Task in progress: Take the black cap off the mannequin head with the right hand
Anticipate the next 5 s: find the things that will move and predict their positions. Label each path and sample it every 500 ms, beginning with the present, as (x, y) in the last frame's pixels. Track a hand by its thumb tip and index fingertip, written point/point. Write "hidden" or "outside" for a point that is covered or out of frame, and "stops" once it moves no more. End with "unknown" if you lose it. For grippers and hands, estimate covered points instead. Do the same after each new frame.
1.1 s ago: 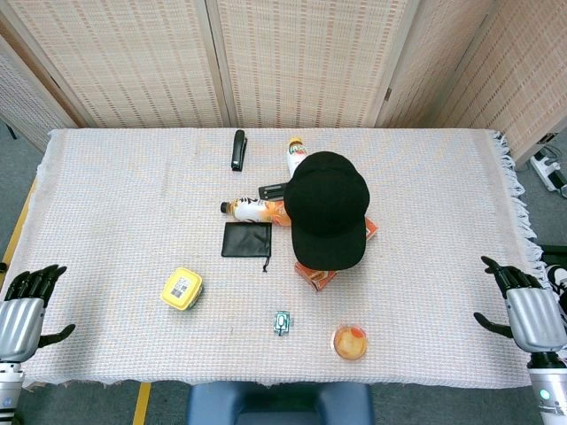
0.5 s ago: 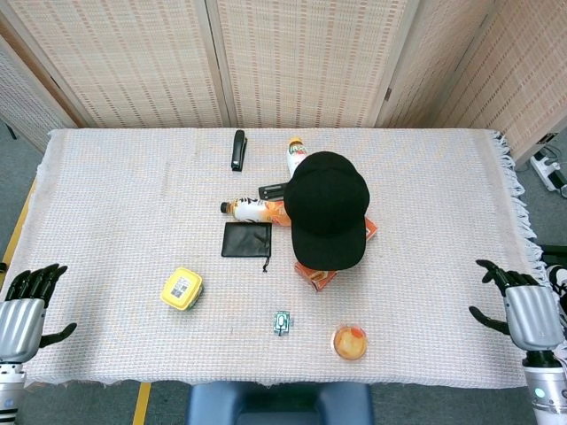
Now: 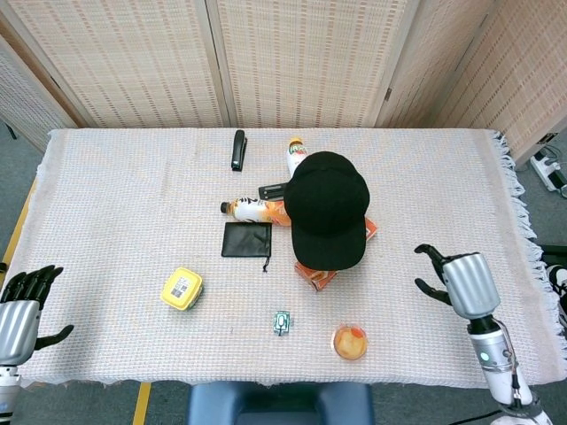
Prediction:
black baseball cap: (327, 210) (327, 210) (327, 210) (328, 209) (330, 202) (339, 177) (373, 159) (415, 188) (404, 204) (400, 210) (401, 211)
left robot hand: (73, 327)/(63, 268) (73, 328)/(64, 269) (74, 328)/(65, 268) (74, 328)/(66, 269) (76, 327)/(67, 268) (78, 327)/(70, 268) (82, 328)/(77, 268) (86, 328)/(83, 269) (89, 329)/(87, 270) (88, 330)/(85, 271) (89, 324)/(84, 266)
right robot hand: (415, 280)/(415, 251) (367, 271)/(364, 246) (342, 267)/(343, 240) (341, 264)/(338, 242) (350, 250)/(349, 231) (365, 213)/(368, 202) (398, 185)/(401, 172) (436, 209)/(432, 193) (418, 230)/(419, 207) (393, 245)/(400, 195) (426, 258)/(436, 211)

